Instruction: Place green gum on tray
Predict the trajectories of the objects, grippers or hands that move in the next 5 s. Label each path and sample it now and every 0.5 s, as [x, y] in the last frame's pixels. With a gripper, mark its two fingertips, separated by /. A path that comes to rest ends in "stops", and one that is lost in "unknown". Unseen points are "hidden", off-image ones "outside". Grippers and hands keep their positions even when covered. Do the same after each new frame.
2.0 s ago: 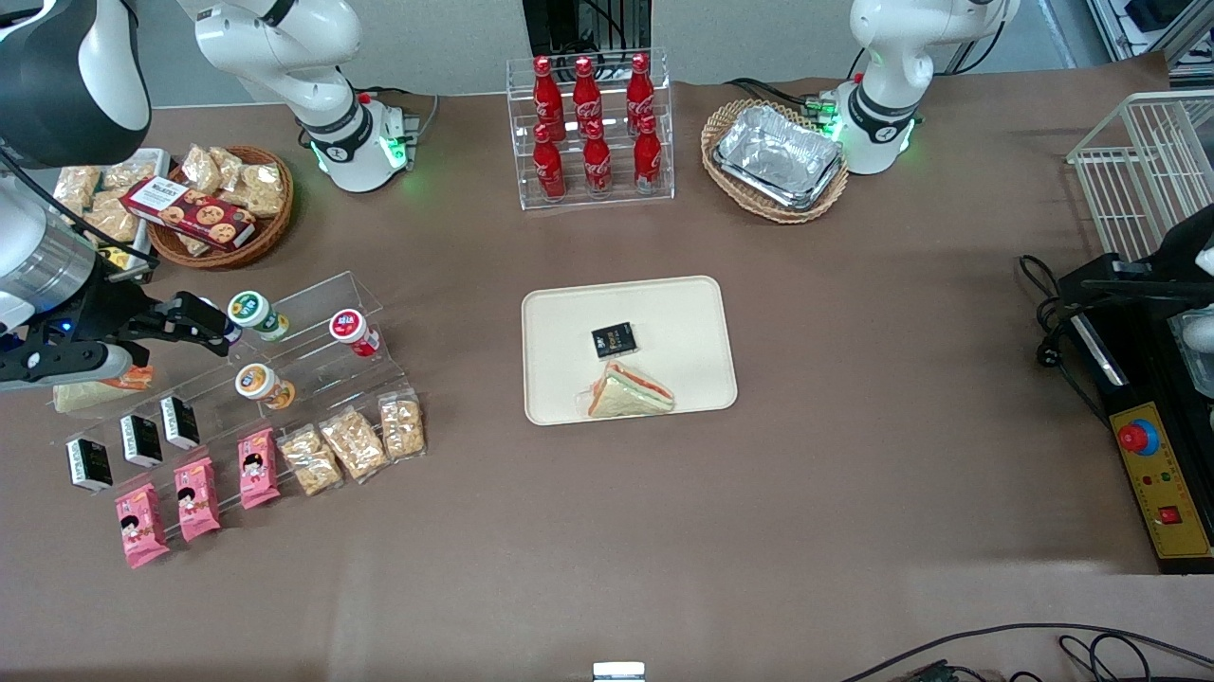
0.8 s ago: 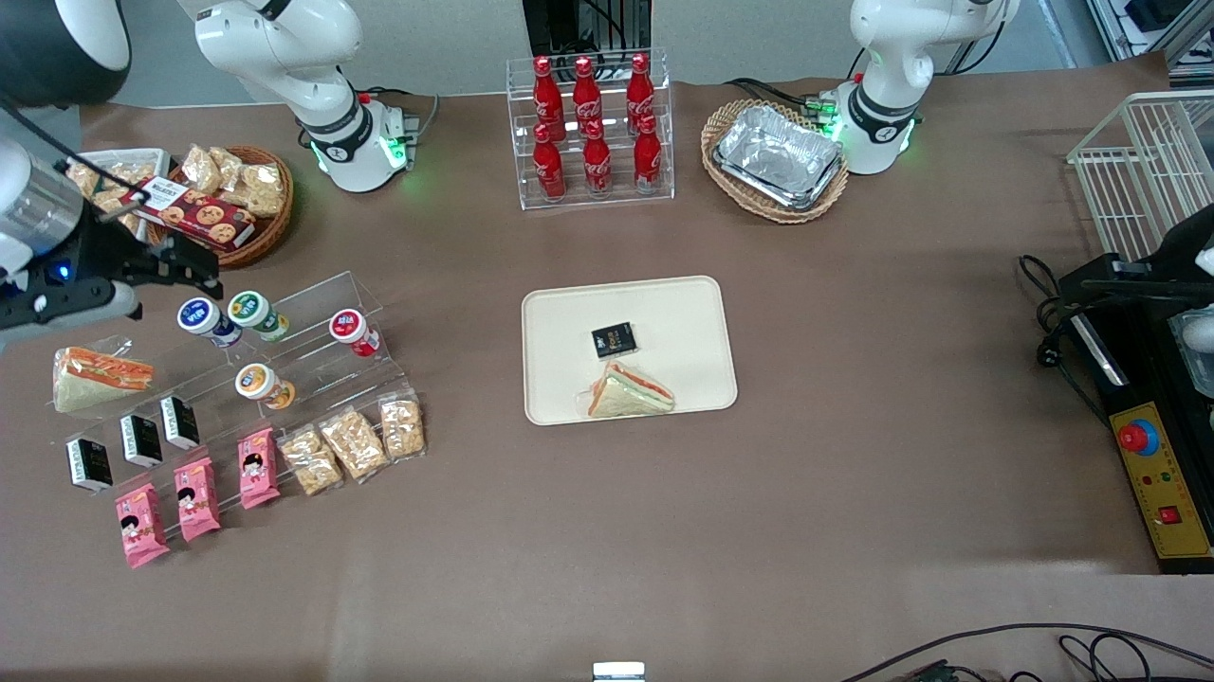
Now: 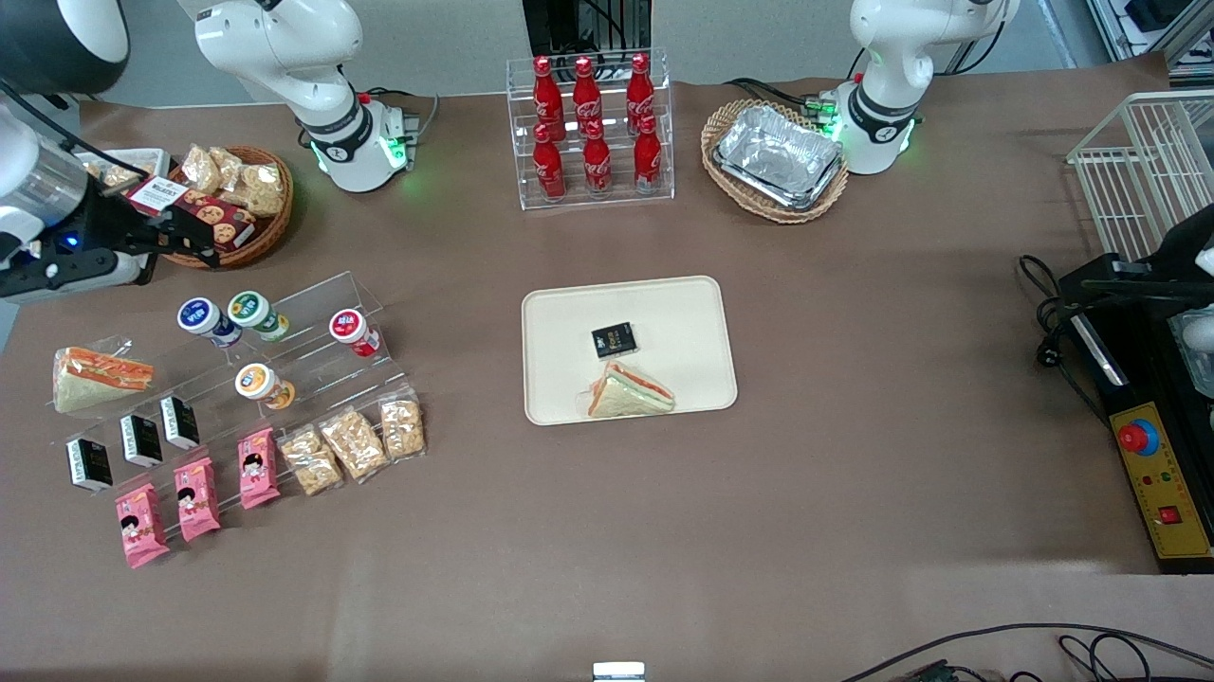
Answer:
green-lidded gum bottle: [256, 314] [256, 314] [256, 314] [256, 314] [256, 314] [256, 314] [262, 313] [267, 313] [266, 314] [277, 312] [320, 298]
gripper: [151, 279]/[218, 263] [189, 303]/[249, 287] [210, 313]/[268, 298] [211, 315]/[267, 301] [226, 314]/[280, 300] [228, 308]/[281, 294] [238, 310]/[289, 296] [249, 311]/[281, 301] [249, 311]/[281, 301] [233, 308]/[266, 298] [216, 296]/[252, 285]

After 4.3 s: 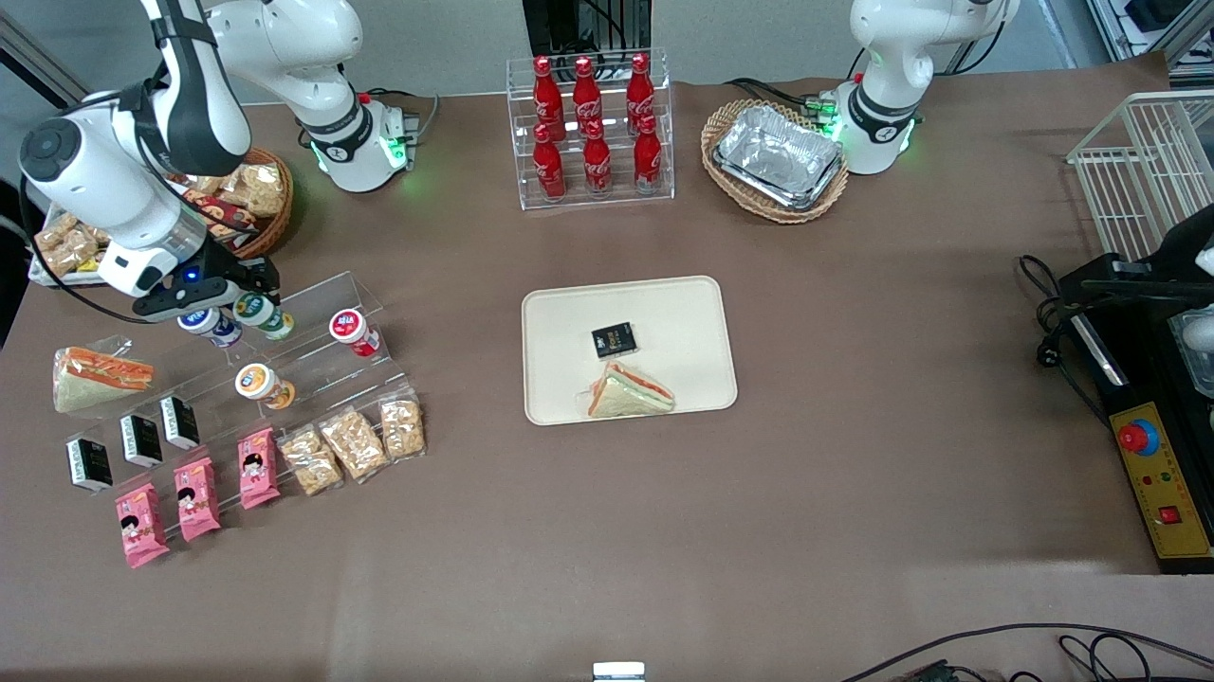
green-lidded gum bottle: [262, 316] [305, 303] [348, 289] [392, 276] [497, 287] [564, 305] stops
gripper: [244, 311]/[276, 302] [218, 300]/[253, 290] [240, 280]/[279, 270] [361, 264]/[401, 259] [489, 272]/[525, 272] [552, 290]/[584, 291] [554, 299]/[584, 299] [555, 300]/[589, 301] [548, 298]/[595, 300] [540, 302]/[588, 303] [537, 284]/[592, 283]

